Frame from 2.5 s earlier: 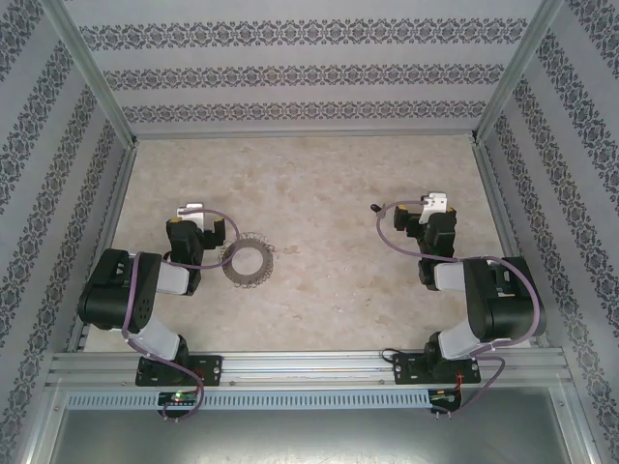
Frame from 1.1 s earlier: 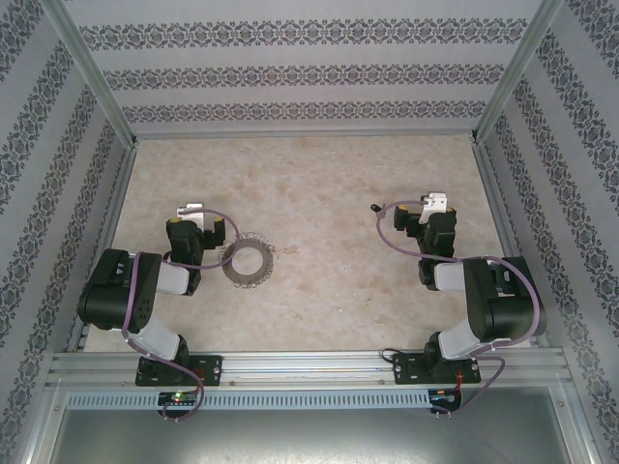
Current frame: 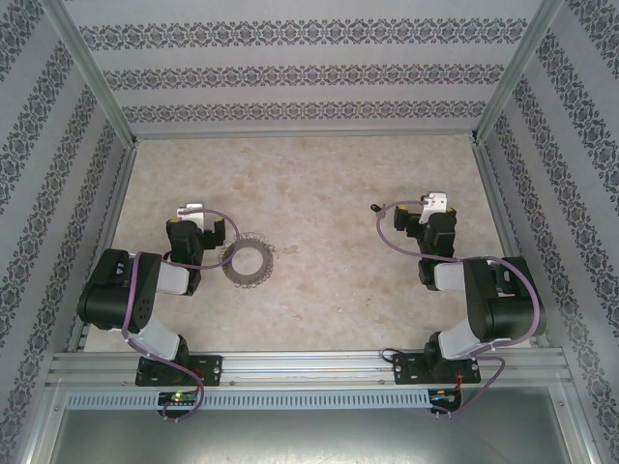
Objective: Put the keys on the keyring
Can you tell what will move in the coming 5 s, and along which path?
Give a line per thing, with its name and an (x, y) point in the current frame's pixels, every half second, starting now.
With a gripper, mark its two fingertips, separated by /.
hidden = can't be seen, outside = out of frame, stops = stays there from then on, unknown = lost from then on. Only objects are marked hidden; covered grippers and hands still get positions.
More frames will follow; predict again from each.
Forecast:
metal disc with keyrings: (248, 261) (248, 261) (248, 261) (248, 261) (248, 261) (250, 261) (254, 262) (258, 263) stops
robot's left gripper: (182, 219)/(215, 219) (182, 219)/(215, 219) (173, 205)/(209, 203) (207, 221)/(239, 218) (232, 262)/(254, 259) (242, 277)/(256, 276) (251, 283)/(262, 283) (282, 281)/(293, 281) (243, 237)/(255, 236) (244, 233)/(251, 233) (250, 233)/(255, 233)
robot's right gripper: (405, 205)/(438, 207) (405, 206)/(438, 209) (404, 194)/(439, 198) (358, 226)/(390, 222) (315, 247)/(340, 236) (308, 255)/(331, 244) (311, 253)/(334, 241) (328, 245)/(352, 235) (323, 241)/(347, 231) (318, 240)/(342, 231) (316, 239)/(339, 230)

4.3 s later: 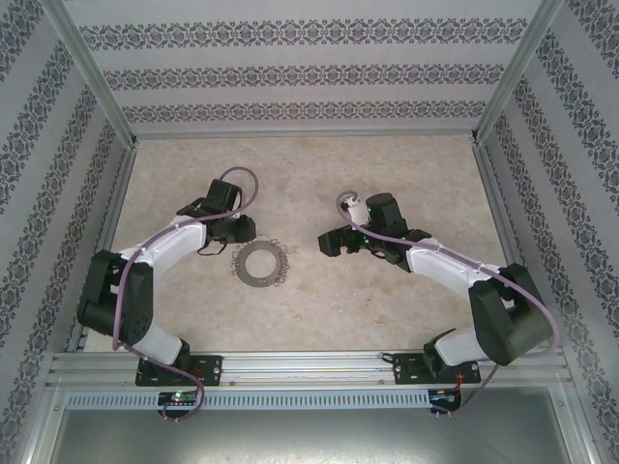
robot's left gripper: (242, 233)/(251, 232) (248, 231)/(255, 231) (252, 230)/(256, 230) (251, 232)/(256, 232) (251, 235)/(255, 235) (253, 238)/(256, 238) (255, 242)/(259, 242) (258, 242)/(263, 242) (261, 242)/(265, 242) (265, 240)/(269, 240) (267, 240)/(270, 240)

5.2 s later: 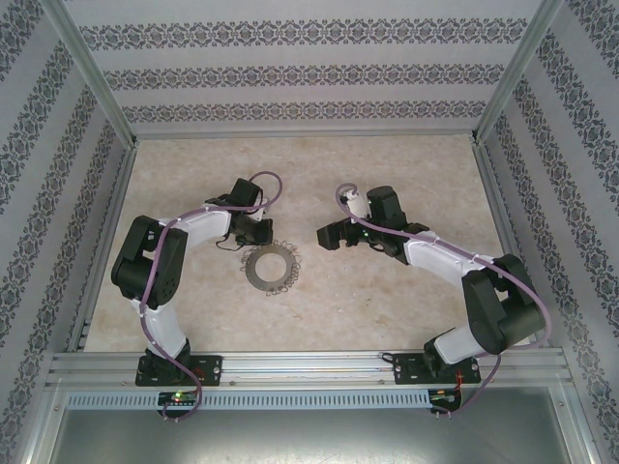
metal disc with keyrings: (271, 268) (279, 263) (287, 258) (287, 276) (291, 288) stops
robot's left gripper: (268, 240)/(270, 240) (271, 233)/(272, 233) (280, 243)/(280, 243) (287, 254)/(287, 254) (293, 270)/(294, 270) (294, 272)/(294, 273) (294, 272)/(294, 273) (294, 273)/(294, 273) (289, 266)/(291, 276) (293, 270)/(294, 277) (292, 272)/(293, 278)
robot's right gripper: (317, 233)/(340, 223) (319, 232)/(342, 221) (323, 237)/(340, 220) (313, 264)/(317, 247) (302, 271)/(303, 263) (299, 277)/(300, 268) (297, 279)/(298, 269) (296, 275)/(296, 275) (301, 281)/(301, 281) (300, 278)/(300, 278) (303, 274)/(303, 274)

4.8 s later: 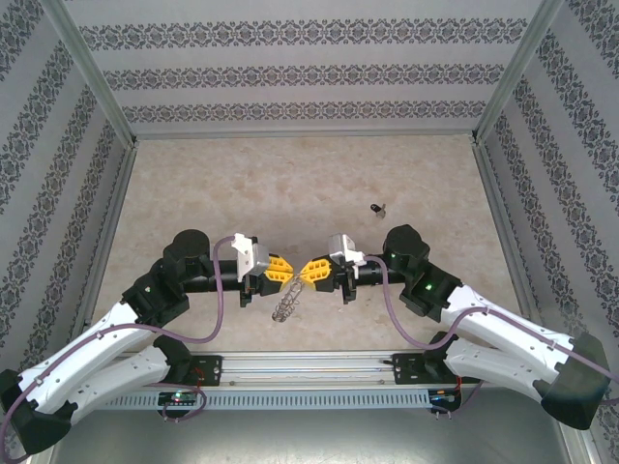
metal disc with keyrings: (292, 291) (294, 287) (296, 294) (294, 291) (298, 278) (295, 290) (291, 303) (289, 296) (292, 300) (294, 299) (294, 294)
robot's left gripper: (293, 271)/(293, 277) (293, 273)/(294, 279) (298, 273)/(298, 279) (299, 274)/(299, 275) (290, 270)/(290, 271) (285, 277)/(285, 278) (283, 285)/(283, 286) (285, 285)/(285, 286) (286, 286)/(286, 286) (289, 284)/(290, 290) (295, 278)/(295, 285)
robot's right gripper: (300, 277)/(300, 277) (303, 273)/(303, 273) (302, 273)/(302, 273) (302, 272)/(302, 272) (316, 276)/(318, 258) (306, 276)/(307, 262) (298, 279)/(298, 269) (292, 287)/(292, 279) (290, 285)/(290, 285) (298, 285)/(298, 285) (296, 281)/(296, 281)

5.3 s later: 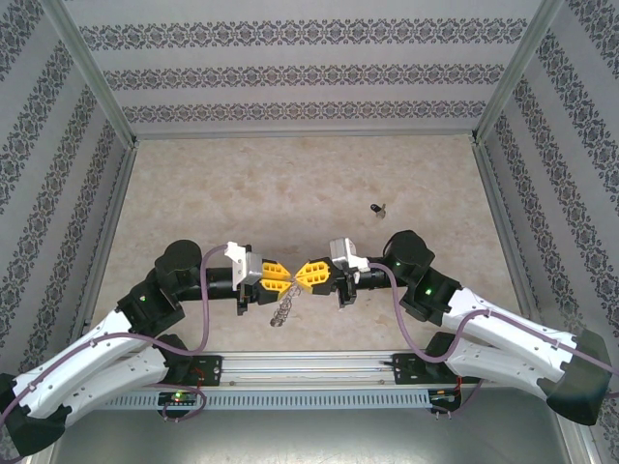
robot's right gripper: (297, 279)/(297, 279) (297, 278)/(297, 278) (301, 282)/(301, 274) (305, 284)/(305, 276) (302, 284)/(302, 276) (297, 284)/(297, 276) (295, 286)/(295, 278) (292, 284)/(292, 283) (293, 283)/(293, 283) (296, 281)/(296, 281) (309, 282)/(311, 258)

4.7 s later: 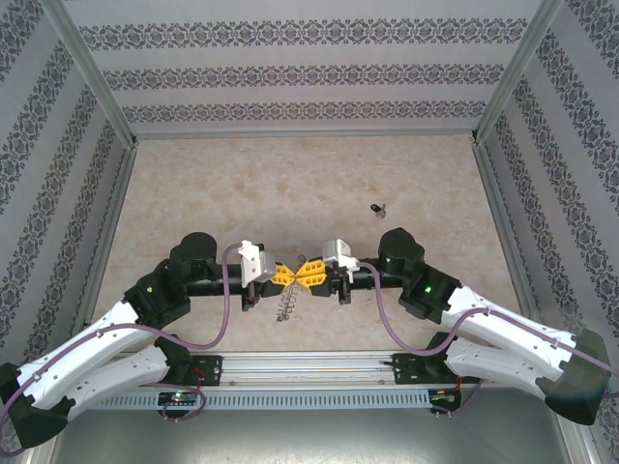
small black-headed key: (378, 209) (378, 209) (378, 209) hidden hidden hidden (378, 209) (376, 212) (362, 225) hidden (330, 270)
robot's right gripper: (297, 282)/(297, 277) (319, 255)/(328, 231) (362, 196)/(383, 191) (374, 204)/(391, 202) (378, 218)/(389, 216) (380, 217)/(389, 215) (382, 208)/(388, 207) (383, 211)/(386, 211) (366, 221)/(366, 221) (338, 259)/(338, 258) (339, 259)/(347, 255)

